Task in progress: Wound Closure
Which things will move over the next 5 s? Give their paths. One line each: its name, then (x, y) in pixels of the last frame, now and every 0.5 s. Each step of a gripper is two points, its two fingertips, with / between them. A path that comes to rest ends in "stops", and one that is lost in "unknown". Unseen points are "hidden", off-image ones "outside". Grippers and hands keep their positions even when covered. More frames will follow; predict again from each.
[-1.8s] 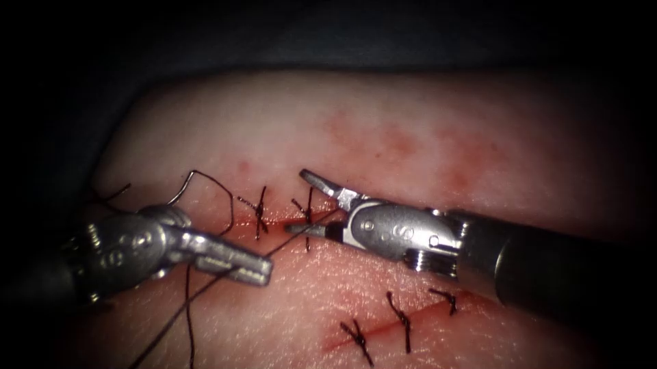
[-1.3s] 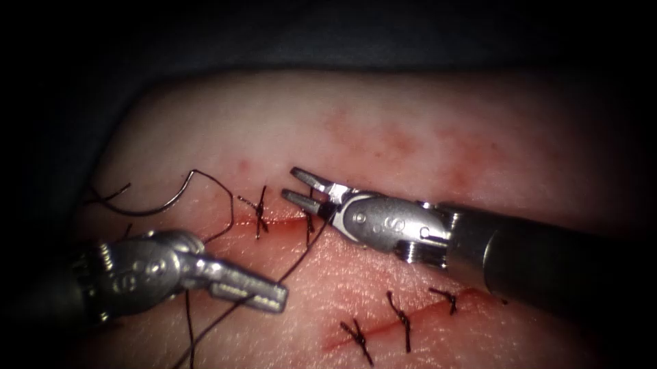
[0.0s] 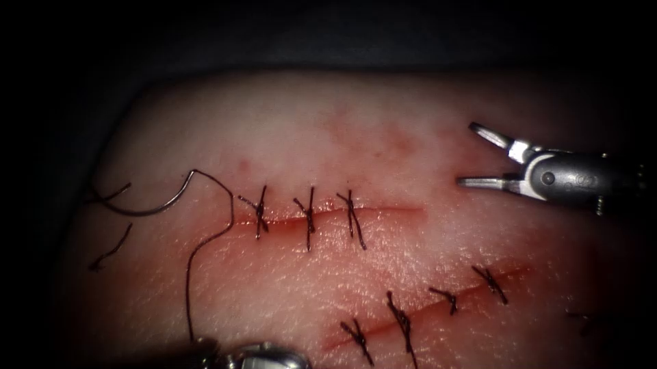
short black thread snippet: (362, 241) (362, 241) (362, 241) (362, 241) (362, 244) (359, 244) (354, 241) (349, 237) (346, 235) hidden hidden
left gripper: (346, 368)/(328, 368) (310, 237)/(282, 343) (350, 233)/(344, 276) (383, 225)/(375, 267) (378, 230)/(369, 261) (371, 234)/(363, 259) (363, 232)/(358, 250) (354, 230)/(352, 240) (350, 231)/(350, 238) (354, 234)/(354, 242) (358, 236)/(358, 244)
right gripper: (470, 125)/(457, 182) (450, 132)/(436, 188) (446, 139)/(432, 193) (441, 144)/(427, 198) (438, 147)/(424, 201) (429, 150)/(416, 204) (398, 160)/(387, 215) (367, 171)/(357, 225) (336, 183)/(331, 236) (312, 191)/(314, 241) (300, 199)/(308, 237)

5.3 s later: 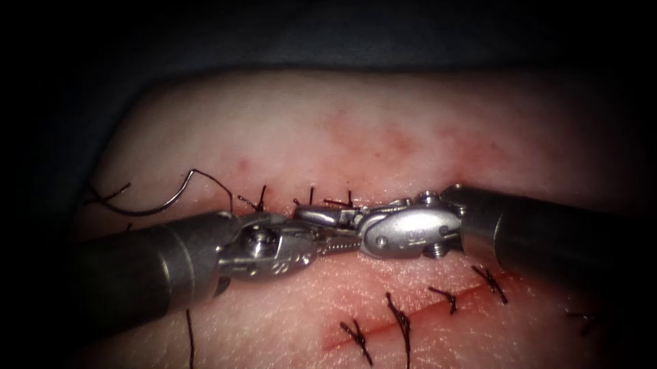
curved suture needle: (144, 201) (144, 201) (144, 200) (148, 197) (150, 196) (150, 196) (150, 196) (162, 185) (251, 154) (437, 142) (474, 138)
long black suture thread: (197, 252) (197, 252) (196, 254) (193, 262) (197, 269) (211, 274) (226, 278) (229, 264) (307, 254) (462, 265) (456, 275)
short black thread snippet: hidden (317, 278) (289, 315) stops
left gripper: (360, 239)/(360, 246) (331, 286)/(330, 295) (292, 318)/(293, 334) (244, 284)/(252, 337) (204, 250)/(213, 320) (176, 216)/(178, 274) (148, 182)/(143, 228) (160, 192)/(158, 204) (252, 162)/(252, 175) (438, 149)/(438, 164) (473, 144)/(474, 158)
right gripper: (295, 212)/(306, 234) (350, 198)/(341, 249) (402, 189)/(393, 240) (407, 191)/(396, 243) (408, 193)/(395, 246) (404, 195)/(390, 249) (399, 198)/(384, 252) (405, 204)/(387, 262) (435, 221)/(409, 287) (505, 237)/(474, 302) (526, 198)/(496, 249)

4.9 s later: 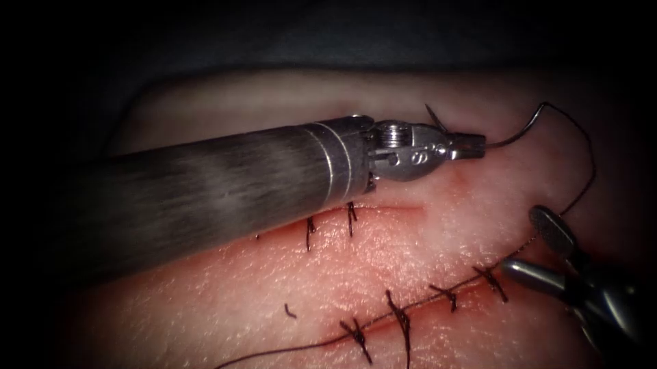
curved suture needle: (487, 133) (425, 155) (419, 164) (423, 172) (433, 172) (421, 179) (410, 185) (402, 192) (393, 204) (386, 212) (388, 212)
long black suture thread: (460, 275) (438, 277) (441, 278) (435, 281) (429, 270) (424, 276) (418, 283) (419, 284) (414, 280) (406, 280) (406, 280)
left gripper: (485, 139)/(485, 153) (428, 163)/(430, 178) (424, 173)/(427, 190) (417, 158)/(427, 220) (392, 118)/(392, 238) (393, 147)/(391, 224) (395, 176)/(391, 209) (396, 194)/(392, 203) (391, 200)/(387, 210) (386, 204)/(382, 214) (386, 203)/(382, 213)
right gripper: (534, 209)/(504, 265) (494, 152)/(463, 186) (480, 133)/(447, 165) (455, 141)/(447, 153) (467, 141)/(459, 156) (455, 154)/(447, 170) (443, 167)/(435, 184) (455, 164)/(428, 204) (448, 153)/(403, 209) (418, 154)/(379, 201) (394, 166)/(372, 192)

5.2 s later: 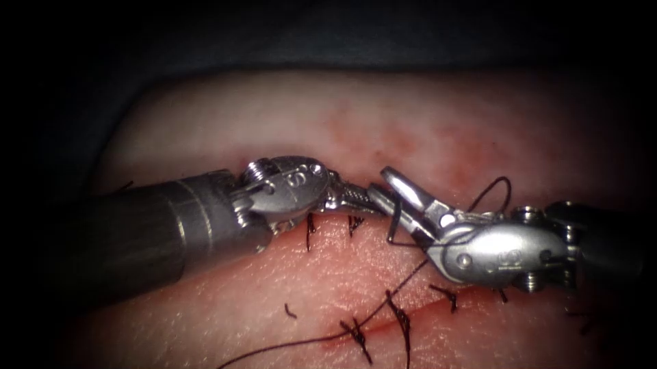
curved suture needle: (389, 212) (399, 198) (408, 185) (411, 177) (405, 179) (399, 183) (394, 187) (385, 203) (377, 217) (380, 220) (391, 220)
long black suture thread: (406, 280) (402, 269) (398, 259) (396, 253) (394, 258) (389, 263) (387, 266) (383, 277) (376, 286) stops
left gripper: (386, 203)/(382, 212) (386, 223)/(385, 241) (387, 242)/(389, 270) (391, 255)/(395, 288) (396, 251)/(400, 282) (394, 238)/(399, 267) (392, 233)/(397, 262) (375, 245)/(380, 274) (361, 272)/(366, 300) (358, 276)/(363, 304) (357, 271)/(362, 298)
right gripper: (384, 170)/(370, 189) (393, 159)/(381, 177) (402, 148)/(392, 165) (404, 143)/(395, 159) (396, 147)/(389, 162) (389, 152)/(383, 166) (383, 156)/(378, 170) (370, 174)/(366, 186) (362, 190)/(359, 201) (365, 194)/(362, 205) (378, 194)/(374, 206)

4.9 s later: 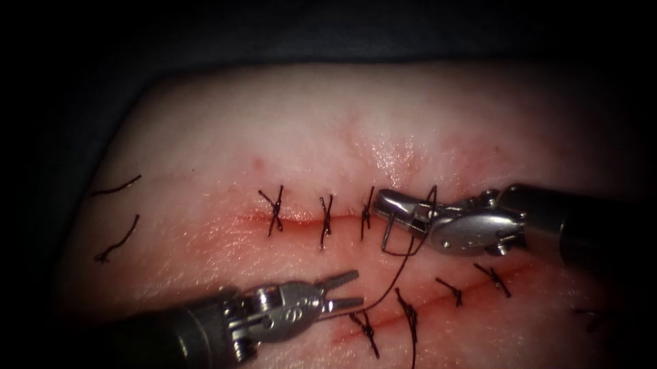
curved suture needle: (392, 220) (388, 217) (384, 213) (385, 214) (392, 215) (409, 207) (405, 195) (399, 182) (393, 170) (391, 164) (392, 171)
long black suture thread: (381, 288) (380, 288) (378, 285) (378, 284) (381, 284) (391, 280) (386, 272) (384, 257) (383, 242) (384, 231) (385, 230)
left gripper: (357, 274)/(362, 301) (358, 262)/(362, 286) (358, 262)/(362, 285) (359, 262)/(363, 282) (365, 253)/(368, 266) (383, 223)/(385, 231) (397, 232)/(399, 240) (394, 241)/(396, 249) (391, 251)/(393, 258) (390, 257)/(392, 264) (391, 257)/(393, 265)
right gripper: (379, 195)/(375, 206) (377, 192)/(373, 204) (375, 189)/(370, 201) (375, 192)/(370, 205) (381, 194)/(376, 208) (399, 186)/(394, 200) (392, 175)/(389, 190) (385, 160)/(383, 174) (379, 145)/(376, 158) (376, 136)/(374, 149) (376, 141)/(374, 153)

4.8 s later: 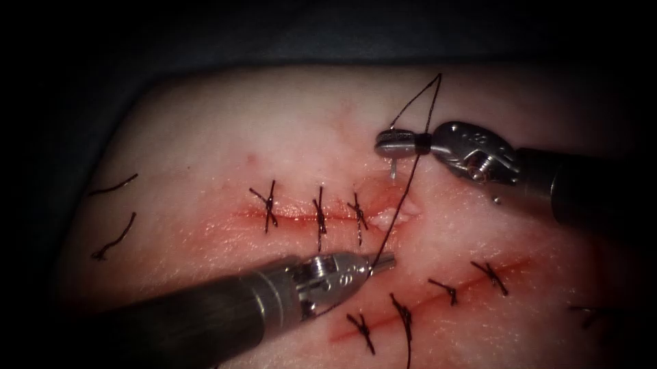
curved suture needle: (393, 167) (389, 176) (385, 198) (381, 211) (377, 223) (380, 218) (385, 209) (388, 195) (379, 224) (377, 238) (378, 245)
long black suture thread: (386, 228) (383, 234) (386, 241) (388, 242) (390, 241) (395, 233) (401, 223) (404, 232) (401, 265) (401, 274) (401, 275)
short black thread snippet: hidden hidden hidden hidden (291, 325) (293, 322) (297, 318) (294, 319) hidden hidden (267, 325)
left gripper: (392, 256)/(394, 264) (390, 258)/(392, 265) (385, 280)/(387, 286) (386, 297)/(388, 304) (388, 313)/(390, 321) (390, 314)/(393, 321) (393, 311)/(396, 318) (395, 307)/(398, 314) (384, 292)/(387, 300) (369, 262)/(372, 285) (356, 237)/(360, 275)
right gripper: (378, 137)/(376, 149) (374, 148)/(371, 159) (369, 169)/(367, 179) (366, 179)/(367, 197) (363, 186)/(368, 213) (369, 168)/(365, 200) (377, 144)/(360, 180) (378, 143)/(373, 152) (373, 180)/(369, 188) (372, 192)/(370, 206) (373, 195)/(372, 214)

